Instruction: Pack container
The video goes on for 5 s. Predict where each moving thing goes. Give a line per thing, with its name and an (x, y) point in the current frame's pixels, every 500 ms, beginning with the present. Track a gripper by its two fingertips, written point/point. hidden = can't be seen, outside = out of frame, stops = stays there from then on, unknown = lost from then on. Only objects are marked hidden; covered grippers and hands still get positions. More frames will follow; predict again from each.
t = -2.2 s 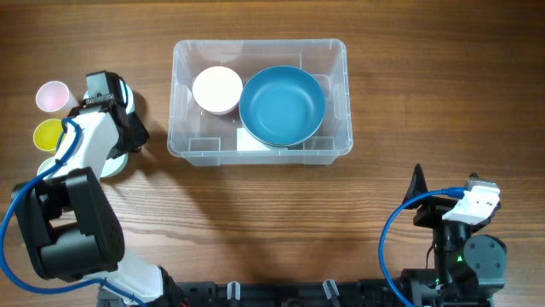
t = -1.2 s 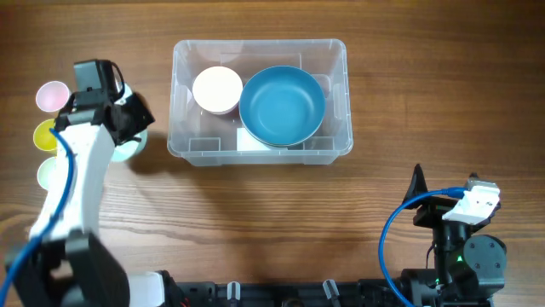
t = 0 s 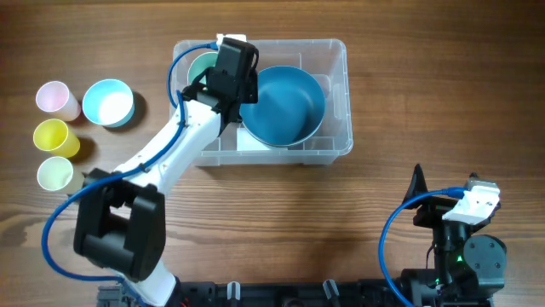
light blue bowl: (109, 103) (109, 103) (109, 103) (109, 104) (109, 106) (111, 105) (142, 70) hidden (217, 85) stops
robot's left gripper: (238, 77)/(238, 77) (215, 61)/(243, 62) (101, 68)/(133, 53) (109, 104)/(140, 88) (125, 111)/(139, 104) (132, 108)/(132, 108) (159, 29)/(159, 29) (225, 54)/(225, 54) (225, 66)/(245, 65) (97, 78)/(148, 60) (53, 158)/(95, 127)
robot's right gripper: (418, 165)/(469, 174) (418, 165)/(469, 174) (418, 165)/(469, 174) (418, 165)/(469, 174) (418, 165)/(469, 174) (418, 165)/(469, 174) (418, 165)/(469, 174) (418, 165)/(469, 174) (418, 165)/(469, 174) (418, 165)/(469, 174) (408, 187)/(456, 195)

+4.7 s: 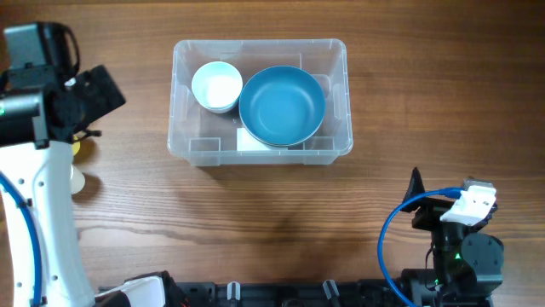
pale green cup: (60, 176) (60, 176) (60, 176) (62, 176) (66, 176) (64, 179) (64, 180) (64, 180) (79, 149) (99, 111) (122, 84)
robot's left gripper: (56, 118)/(106, 92) (59, 177)/(96, 145) (56, 177)/(93, 149) (78, 169)/(101, 155) (86, 163)/(91, 160) (71, 162)/(83, 155) (53, 182)/(89, 156) (66, 178)/(81, 166) (78, 173)/(79, 172) (72, 141)/(72, 140) (161, 82)/(161, 82)
robot's right gripper: (416, 169)/(466, 178) (406, 194)/(453, 202) stops

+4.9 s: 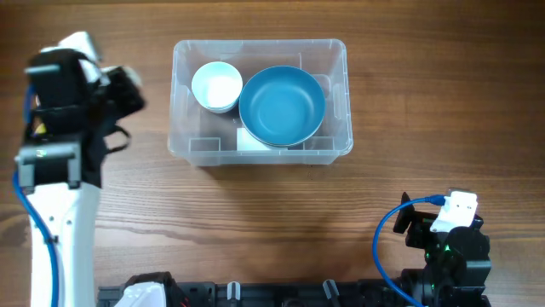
pale green cup: (114, 80) (153, 101) (193, 121) (214, 134) (212, 134) stops
yellow cup: (56, 138) (56, 138) (56, 138) (56, 138) (56, 138) (56, 138) (57, 147) (56, 148) (90, 102) (168, 100) (206, 121)
robot's left gripper: (131, 78)/(131, 78) (232, 113)/(233, 113) (227, 118)/(237, 117) (226, 114)/(236, 113) (148, 112)/(156, 108) (44, 136)/(63, 119) (59, 149)/(85, 134) (74, 140)/(75, 139) (94, 96)/(94, 96) (209, 103)/(210, 103) (213, 113)/(232, 111)

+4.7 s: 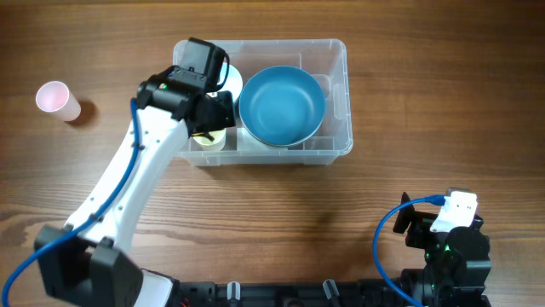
pink cup: (58, 101) (58, 101) (58, 101) (58, 101) (57, 103) hidden hidden hidden (208, 123) stops
robot's left gripper: (218, 115)/(218, 115) (191, 95)/(216, 90) outside/(33, 28) (55, 93)/(85, 77) (73, 107)/(85, 101) (71, 76)/(71, 76) (194, 101)/(194, 101) (222, 116)/(223, 116) (223, 115)/(224, 115) (213, 113)/(234, 111) (94, 104)/(137, 76)

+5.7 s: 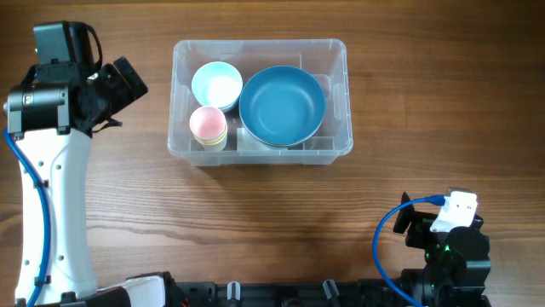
robot's left gripper: (90, 110)/(133, 82) (57, 120)/(106, 86) (16, 284)/(73, 263) (86, 191)/(127, 173) (123, 182)/(157, 164) stops
robot's right gripper: (405, 195)/(453, 202) (405, 195)/(453, 202) (405, 195)/(453, 202) (405, 195)/(453, 202) (405, 195)/(453, 202) (405, 195)/(453, 202) (405, 195)/(453, 202) (405, 195)/(453, 202) (413, 150)/(468, 150) (379, 163)/(427, 152) (379, 163)/(427, 152)

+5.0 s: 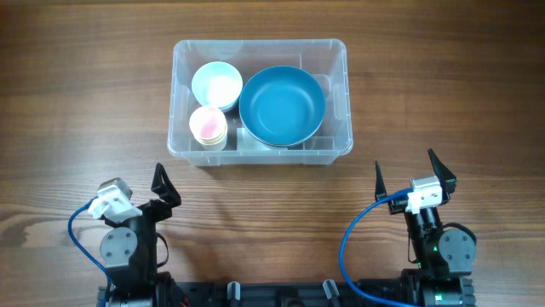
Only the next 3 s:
robot's left gripper: (119, 181)/(158, 165) (119, 181)/(158, 165) (119, 181)/(158, 165) (135, 176)/(175, 166) stops

